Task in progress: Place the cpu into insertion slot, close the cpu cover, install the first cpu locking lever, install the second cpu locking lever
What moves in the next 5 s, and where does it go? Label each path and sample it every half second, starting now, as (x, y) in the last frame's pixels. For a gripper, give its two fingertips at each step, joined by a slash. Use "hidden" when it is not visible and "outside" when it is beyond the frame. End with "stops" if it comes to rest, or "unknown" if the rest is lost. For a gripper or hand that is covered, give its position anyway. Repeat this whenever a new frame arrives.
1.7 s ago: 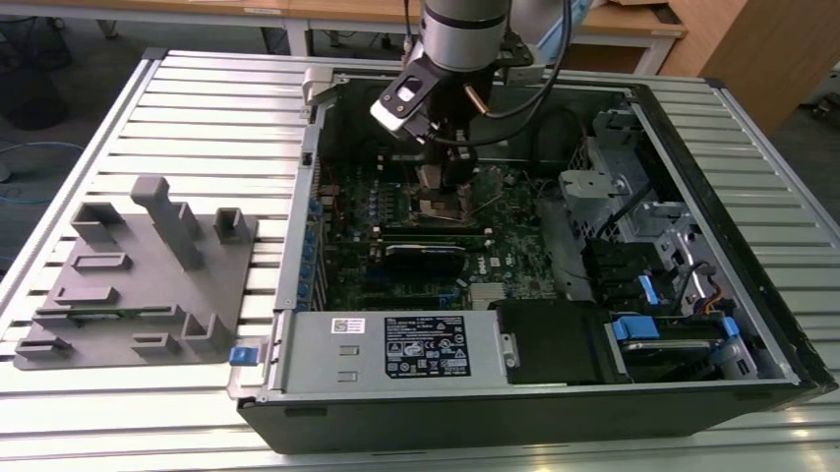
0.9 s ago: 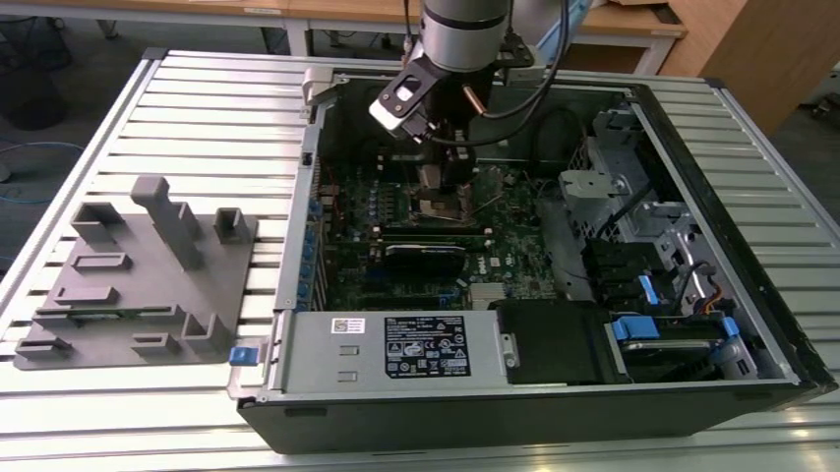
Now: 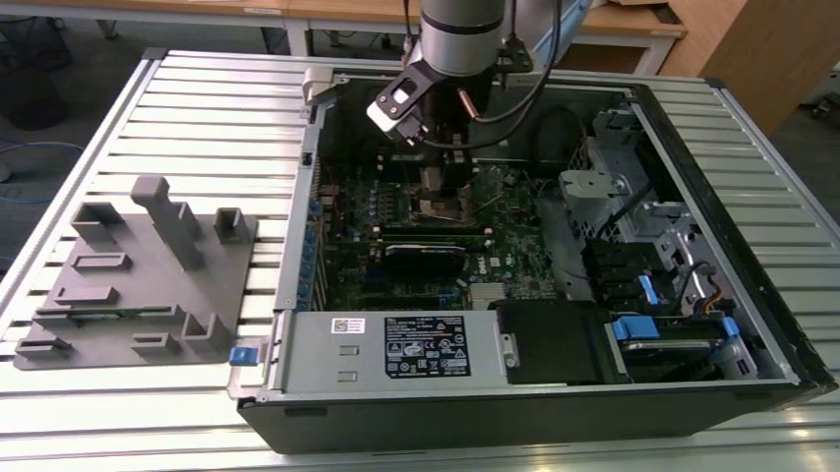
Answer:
silver square CPU: (441, 177) (442, 179) (442, 181) (442, 187) (442, 191) (442, 193) (442, 195) stops
gripper: (449, 208)/(445, 183) (450, 209)/(447, 184) (452, 210)/(448, 186) (451, 214)/(447, 189) (450, 218)/(446, 194) (449, 219)/(446, 195) stops

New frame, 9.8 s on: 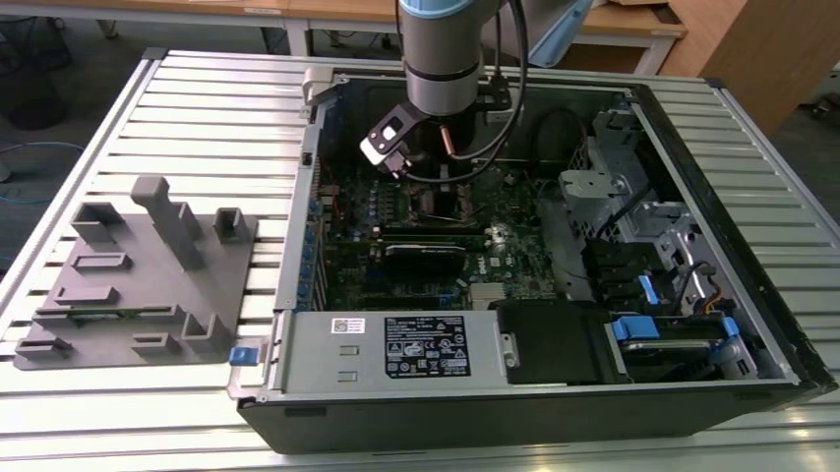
gripper: (445, 228)/(442, 204) (445, 228)/(443, 204) (445, 228)/(443, 204) (445, 229)/(442, 202) (445, 227)/(443, 200) (446, 223)/(444, 195) (446, 222)/(444, 194) (446, 222)/(444, 195) (446, 218)/(444, 200) (445, 214)/(445, 205) (445, 210)/(445, 209)

